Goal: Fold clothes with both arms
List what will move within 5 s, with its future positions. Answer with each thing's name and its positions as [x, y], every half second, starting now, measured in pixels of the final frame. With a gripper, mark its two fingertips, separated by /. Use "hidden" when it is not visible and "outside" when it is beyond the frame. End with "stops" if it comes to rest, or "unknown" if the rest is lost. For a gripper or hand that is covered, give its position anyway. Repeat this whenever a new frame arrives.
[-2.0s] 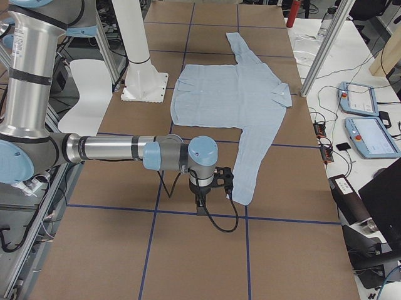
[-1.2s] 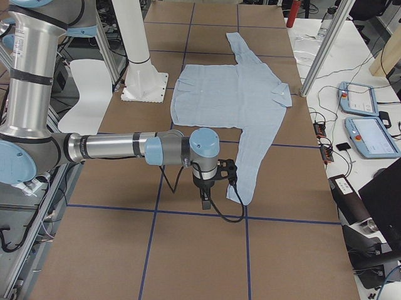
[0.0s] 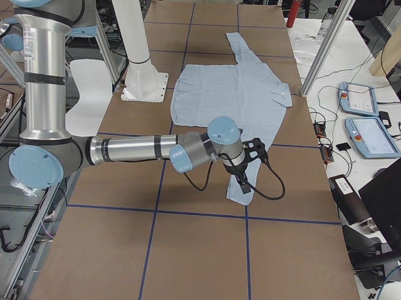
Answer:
robot's right gripper: [239, 171]/[247, 191] [250, 182]/[259, 201] [247, 185]/[254, 202] [245, 191]/[250, 205] [244, 198]/[248, 207] [245, 199]/[249, 207] [245, 202]/[246, 206] [245, 204]/[245, 205] [249, 197]/[249, 197] [254, 186]/[254, 186] [259, 162]/[259, 162]

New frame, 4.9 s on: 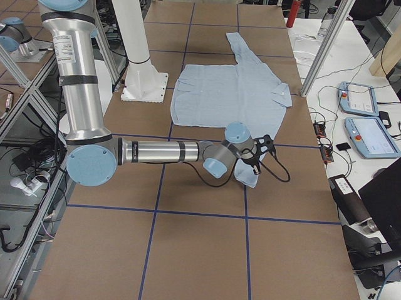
light blue shirt: [235, 103] [235, 100] [234, 98] [233, 96] stops
robot's left gripper: outside outside outside outside outside outside outside outside [241, 1]/[235, 6] [236, 21]/[233, 26] [231, 27]/[230, 32]
robot's right gripper: [258, 168]/[258, 168] [261, 131]/[261, 131] [261, 99]/[261, 99] [264, 76]/[264, 76] [265, 62]/[265, 62] [255, 63]/[255, 63] [256, 52]/[255, 56] [266, 48]/[263, 57] [272, 63]/[273, 74] [270, 85]/[275, 98] [268, 89]/[273, 103]

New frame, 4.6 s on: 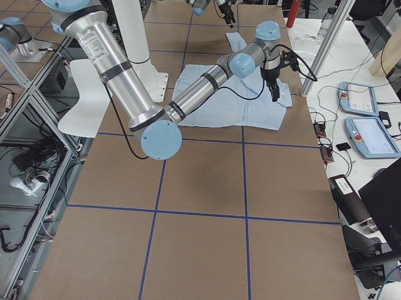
robot's left gripper: [234, 24]/[232, 29] [231, 28]/[229, 32] [229, 30]/[228, 34] [228, 32]/[227, 35] [227, 33]/[227, 36] [227, 34]/[226, 37] [226, 36]/[226, 36] [230, 31]/[230, 31] [242, 33]/[242, 33] [253, 47]/[253, 47] [251, 67]/[251, 67]
robot's right gripper: [269, 87]/[275, 101] [268, 89]/[273, 104] [267, 90]/[273, 104] [266, 91]/[271, 105] [265, 90]/[270, 105] [265, 91]/[270, 105] [265, 90]/[270, 105] [265, 90]/[270, 104] stops

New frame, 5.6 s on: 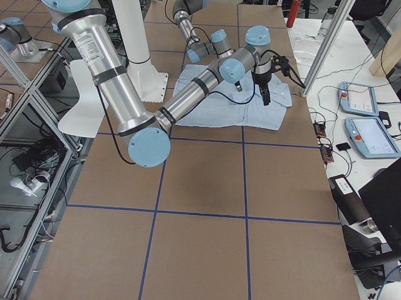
robot's left gripper: [241, 90]/[241, 91] [239, 89]/[239, 93] [246, 81]/[245, 85] [251, 55]/[247, 59] [251, 39]/[245, 44] stops
robot's right gripper: [262, 90]/[266, 104] [261, 90]/[265, 104] [255, 87]/[258, 101] [250, 85]/[252, 95] [252, 82]/[255, 89] [245, 88]/[249, 92] [243, 90]/[247, 93] stops

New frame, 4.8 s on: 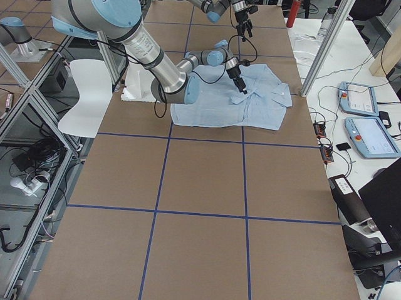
robot's left gripper: [251, 38]/[244, 42] [251, 38]/[244, 42] [251, 38]/[245, 42] [251, 38]/[244, 42] [251, 38]/[244, 42] [251, 38]/[244, 42] [251, 38]/[244, 42] [251, 38]/[245, 42] [250, 37]/[244, 41] [236, 40]/[231, 42] [212, 48]/[210, 51]
robot's right gripper: [242, 92]/[246, 94] [242, 93]/[247, 95] [243, 91]/[247, 93] [241, 92]/[245, 94] [241, 93]/[245, 95] [242, 95]/[247, 96] [252, 97]/[258, 97] [263, 105]/[271, 106] [261, 94]/[268, 99] [242, 91]/[244, 102] [217, 102]/[217, 115]

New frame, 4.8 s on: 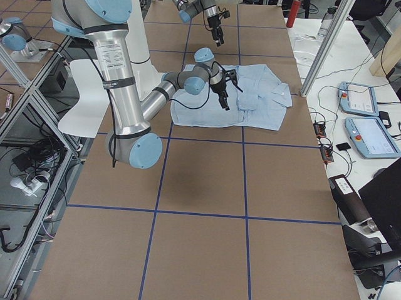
robot's left gripper: [223, 44]/[219, 47] [199, 52]/[198, 57] [186, 60]/[187, 66] [185, 66]/[186, 68] stops
robot's right gripper: [227, 98]/[228, 109] [207, 108]/[206, 121] [201, 111]/[200, 124] [200, 111]/[199, 124] [199, 111]/[199, 124] [196, 113]/[194, 126] [188, 115]/[185, 126] [182, 118]/[181, 126] [181, 120]/[180, 127] stops

